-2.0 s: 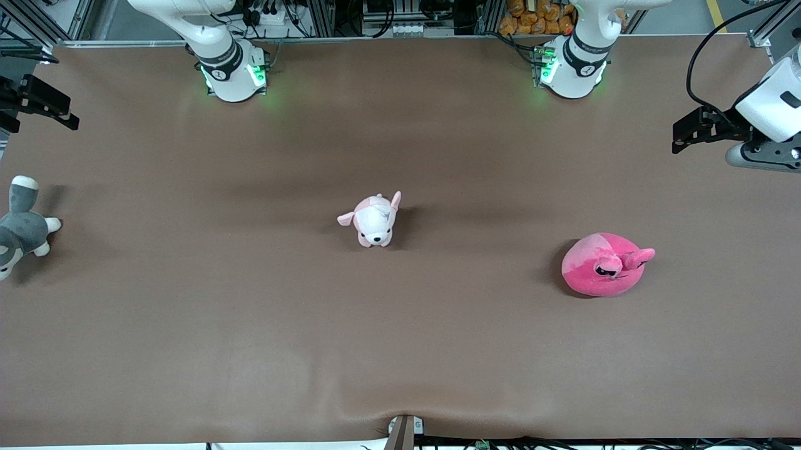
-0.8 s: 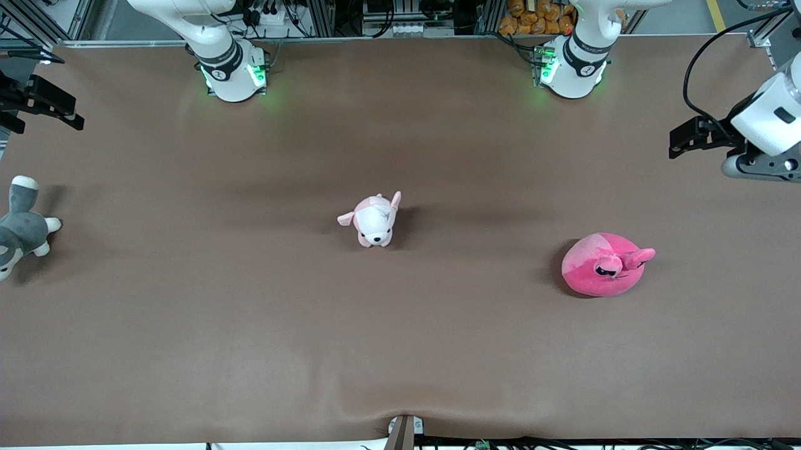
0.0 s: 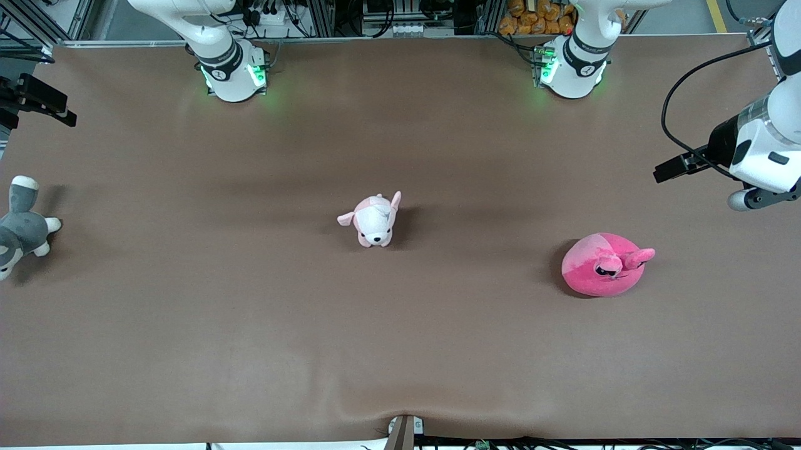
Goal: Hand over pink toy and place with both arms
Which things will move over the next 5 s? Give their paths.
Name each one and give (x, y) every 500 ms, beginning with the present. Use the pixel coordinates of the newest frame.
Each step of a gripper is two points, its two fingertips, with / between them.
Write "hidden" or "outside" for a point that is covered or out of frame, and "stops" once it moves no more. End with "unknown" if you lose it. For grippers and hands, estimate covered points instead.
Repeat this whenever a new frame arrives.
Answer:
round bright pink plush toy: (603, 264) (603, 264) (603, 264) (603, 264) (603, 264) (603, 264) (605, 269) (584, 268) (521, 244) (458, 221) (416, 214)
robot's left gripper: (661, 180)/(707, 164) (658, 197)/(696, 172) (664, 223)/(686, 189) (664, 259)/(661, 218) (656, 270)/(641, 233) (641, 265)/(632, 244) (642, 264)/(639, 259) (632, 263)/(628, 257) (566, 242)/(563, 236) (481, 202)/(478, 196) (426, 190)/(423, 185)
robot's right gripper: (19, 123)/(74, 122) (21, 122)/(75, 120) (23, 123)/(77, 121) (35, 133)/(87, 131) (36, 133)/(88, 130) (38, 133)/(91, 130) (39, 133)/(91, 130) (37, 133)/(90, 130) (41, 137)/(93, 134) (72, 169)/(118, 166) (130, 164)/(168, 169)

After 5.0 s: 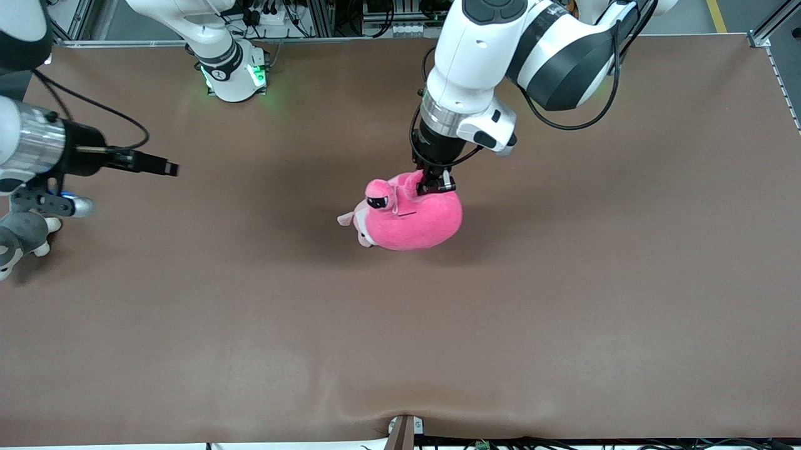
round bright pink plush toy: (412, 214) (396, 211) (389, 209) (392, 210) (395, 208) (386, 210) (339, 223) (250, 227) (187, 232) (170, 231) (171, 227)
robot's left gripper: (423, 190)/(420, 184) (403, 187)/(400, 182) (397, 185)/(395, 180) (399, 187)/(396, 181) (400, 188)/(398, 183) (400, 188)/(398, 183) (406, 198)/(398, 180) (441, 225)/(421, 186) (499, 243)/(484, 199) (546, 234)/(542, 189) (588, 203)/(600, 164)
robot's right gripper: (137, 164)/(174, 170) (222, 157)/(244, 184) (296, 173)/(311, 208) (348, 167)/(369, 200) (362, 187)/(371, 200) (361, 195)/(364, 200) (319, 207)/(321, 214) (226, 216)/(229, 222) (141, 227)/(144, 232) (131, 222)/(133, 226) (138, 223)/(140, 229)

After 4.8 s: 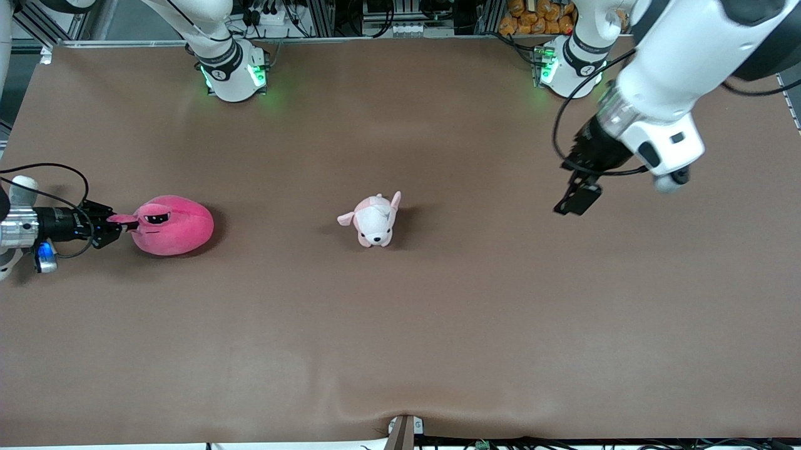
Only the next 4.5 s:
robot's left gripper: (562, 210)/(569, 169) (606, 196)/(629, 162) (632, 178)/(669, 157) (648, 166)/(696, 159) (664, 145)/(716, 150) (676, 139)/(730, 143) (680, 151)/(734, 154) stops
robot's right gripper: (134, 220)/(136, 224) (129, 222)/(137, 237) (78, 207)/(110, 223) (43, 166)/(85, 174) (36, 137)/(88, 137) (12, 123)/(65, 116) (2, 123)/(58, 114) (10, 118)/(66, 106) (7, 118)/(64, 107) (4, 115)/(61, 104)

